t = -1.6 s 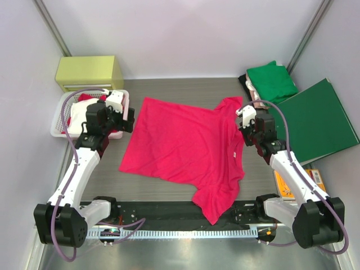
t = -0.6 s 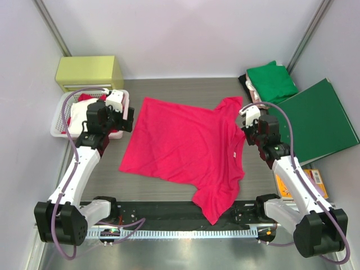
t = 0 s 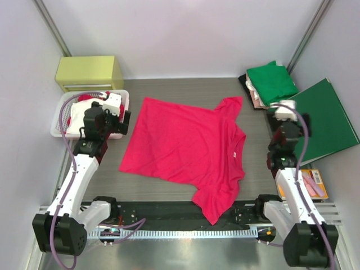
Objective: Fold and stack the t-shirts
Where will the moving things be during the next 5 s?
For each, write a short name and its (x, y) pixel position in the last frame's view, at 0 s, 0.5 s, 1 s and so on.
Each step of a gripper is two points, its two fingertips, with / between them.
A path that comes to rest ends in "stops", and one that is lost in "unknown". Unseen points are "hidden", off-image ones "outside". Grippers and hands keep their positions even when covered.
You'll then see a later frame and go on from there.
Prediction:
robot's left gripper: (105, 114)/(126, 120) (96, 110)/(118, 113) (101, 114)/(122, 118) (125, 120)/(141, 126) (144, 131)/(157, 137) (153, 143)/(158, 145) (153, 139)/(155, 140) (126, 118)/(143, 126) (110, 118)/(130, 125) (135, 134)/(151, 143) (144, 145)/(158, 153)
robot's right gripper: (286, 117)/(310, 118) (329, 113)/(352, 126) (285, 112)/(310, 115) (244, 141)/(259, 132) (233, 142)/(245, 139) (237, 137)/(238, 137) (233, 140)/(235, 140) (210, 139)/(223, 129) (198, 149)/(209, 137) (203, 136)/(216, 124) (214, 150)/(227, 139)

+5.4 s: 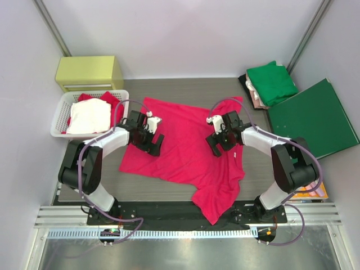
red t-shirt: (190, 148) (188, 142) (186, 135) (186, 132) (187, 133) stops
robot's left gripper: (146, 148)/(160, 154) (148, 143)/(162, 150) (144, 144)/(159, 150) (143, 144)/(158, 150) (142, 144)/(157, 150) (134, 125)/(134, 125) (109, 119)/(109, 119) (111, 121)/(111, 121) (113, 122)/(113, 122) stops
robot's right gripper: (215, 154)/(227, 144) (213, 144)/(226, 135) (207, 128)/(220, 119) (209, 123)/(222, 116) (216, 130)/(230, 120) (237, 139)/(237, 139) (226, 163)/(226, 163) (226, 171)/(226, 171) (223, 182)/(223, 182) (232, 185)/(232, 185) (240, 182)/(240, 182)

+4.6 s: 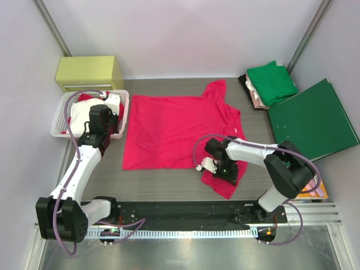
robot's left gripper: (113, 122)/(113, 122) (114, 122)/(114, 122) (115, 122)/(115, 122) (115, 122)/(115, 122) (115, 123)/(115, 123) (126, 130)/(126, 130) (144, 142)/(149, 144) (144, 142)/(147, 144) (145, 144)/(145, 144) (140, 141)/(147, 145) (141, 141)/(149, 146)
robot's right gripper: (234, 185)/(234, 185) (240, 181)/(240, 181) (231, 180)/(231, 180) (235, 184)/(235, 184) (244, 180)/(244, 180) (232, 121)/(246, 111) (217, 100)/(223, 97) (216, 93)/(216, 93) (217, 99)/(217, 99) (214, 99)/(228, 93) (225, 127)/(238, 118)

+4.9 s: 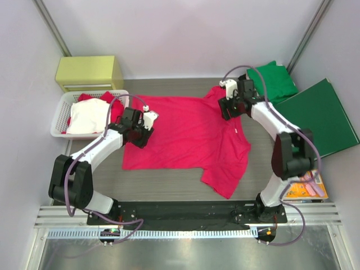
red t-shirt: (189, 136) (189, 136) (189, 136) (189, 136) (189, 136) (189, 136) (189, 136) (192, 139) (195, 141) stops
robot's left gripper: (142, 141)/(147, 144) (137, 140)/(150, 148) (137, 143)/(150, 151) (139, 147)/(152, 154) (138, 152)/(151, 159) (139, 153)/(152, 162) (138, 153)/(151, 162) (139, 154)/(151, 163) (138, 152)/(151, 161) (132, 133)/(147, 144) (138, 105)/(153, 112)
robot's right gripper: (222, 116)/(232, 111) (226, 147)/(239, 135) (226, 155)/(238, 143) (226, 161)/(237, 150) (234, 171)/(246, 159) (236, 170)/(247, 157) (221, 157)/(232, 146) (223, 163)/(235, 152) (231, 174)/(242, 161) (226, 142)/(240, 128) (216, 107)/(232, 98)

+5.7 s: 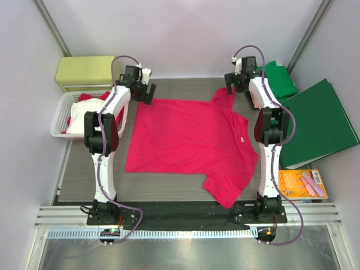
robot's left gripper: (136, 98)/(151, 103) (135, 98)/(150, 102) (134, 99)/(149, 103) (134, 99)/(149, 104) (136, 99)/(151, 103) (135, 101)/(150, 104) (137, 96)/(151, 98) (140, 105)/(154, 108) (141, 102)/(155, 105) (137, 99)/(152, 103) (139, 95)/(154, 98)
robot's right gripper: (228, 93)/(243, 89) (224, 98)/(239, 96) (225, 91)/(237, 90) (231, 88)/(234, 88) stops

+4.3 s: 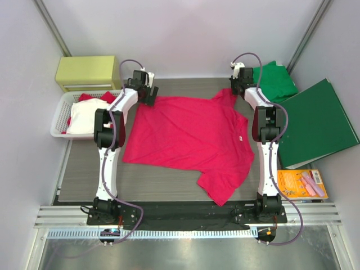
robot's left gripper: (138, 100)/(152, 103) (138, 98)/(152, 101) (141, 93)/(155, 97) (145, 96)/(151, 97) (137, 93)/(151, 96) (139, 92)/(151, 94) (141, 94)/(151, 96) (149, 97)/(149, 97) (148, 100)/(148, 100) (148, 107)/(148, 107) (150, 110)/(150, 110)
robot's right gripper: (234, 90)/(234, 90) (234, 89)/(234, 89) (234, 90)/(234, 90) (234, 90)/(234, 90) (233, 90)/(233, 90) (233, 90)/(233, 90) (233, 90)/(233, 90) (233, 90)/(233, 90) (233, 91)/(233, 91) (233, 95)/(233, 95) (232, 106)/(232, 106)

